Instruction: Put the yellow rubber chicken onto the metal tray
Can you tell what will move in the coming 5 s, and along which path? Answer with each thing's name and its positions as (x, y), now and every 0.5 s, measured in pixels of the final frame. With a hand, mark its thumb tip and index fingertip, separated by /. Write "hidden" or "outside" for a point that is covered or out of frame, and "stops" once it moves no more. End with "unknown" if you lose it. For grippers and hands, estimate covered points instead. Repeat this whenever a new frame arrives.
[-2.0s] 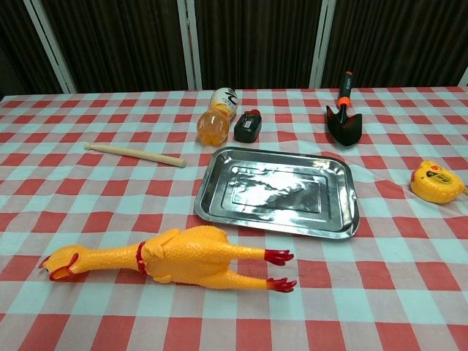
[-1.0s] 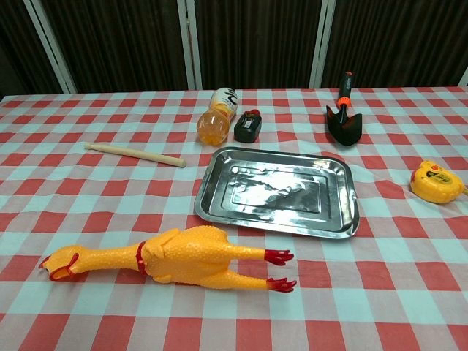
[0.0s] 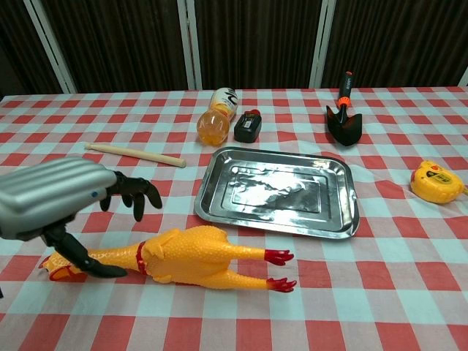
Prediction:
yellow rubber chicken: (173, 260) (173, 260) (173, 260) (173, 259) (184, 227) (207, 139) (266, 101) (323, 108) (336, 121) (332, 117) (340, 116)
left robot hand: (127, 273)/(160, 208) (144, 281)/(167, 226) (152, 287)/(172, 234) (157, 275)/(173, 236) (170, 238)/(181, 202) (194, 146)/(204, 110) (253, 105)/(264, 69) (310, 111)/(322, 75) (326, 126)/(335, 88) (322, 123)/(331, 85) (332, 123)/(340, 85)
right robot hand: outside outside outside outside outside outside outside (398, 119)/(372, 51) (387, 134)/(360, 70) (385, 146)/(352, 82) (370, 146)/(342, 83)

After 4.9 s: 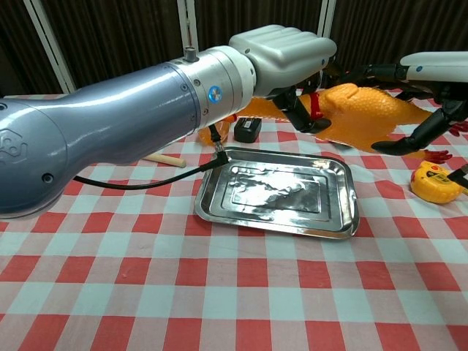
yellow rubber chicken: (339, 116) (344, 117) (340, 119) (339, 121) (341, 120) (338, 121) (331, 122) (333, 125) (336, 125) (331, 127) (318, 133)
left robot hand: (331, 122)/(339, 85) (336, 125)/(344, 86) (332, 127)/(340, 88) (331, 129)/(339, 90) (333, 130)/(340, 89) (329, 129)/(335, 90) (323, 128)/(328, 91) (325, 131)/(331, 93) (330, 133)/(336, 94) (324, 134)/(328, 96) (309, 140)/(312, 104)
right robot hand: (371, 146)/(339, 82) (368, 146)/(353, 87) (366, 147)/(361, 94) (366, 147)/(363, 96) (369, 142)/(371, 93) (383, 148)/(375, 95) (396, 146)/(369, 94) (397, 141)/(376, 101) (404, 132)/(382, 102) (408, 149)/(380, 106) (426, 176)/(377, 98)

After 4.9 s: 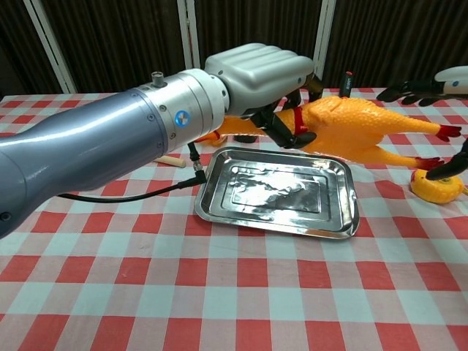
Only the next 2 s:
yellow rubber chicken: (325, 129) (289, 149) (293, 167) (301, 178) (297, 181)
left robot hand: (316, 135)/(320, 99) (281, 157)/(282, 124) (287, 175)/(283, 146) (294, 191)/(300, 138) (222, 152)/(232, 74)

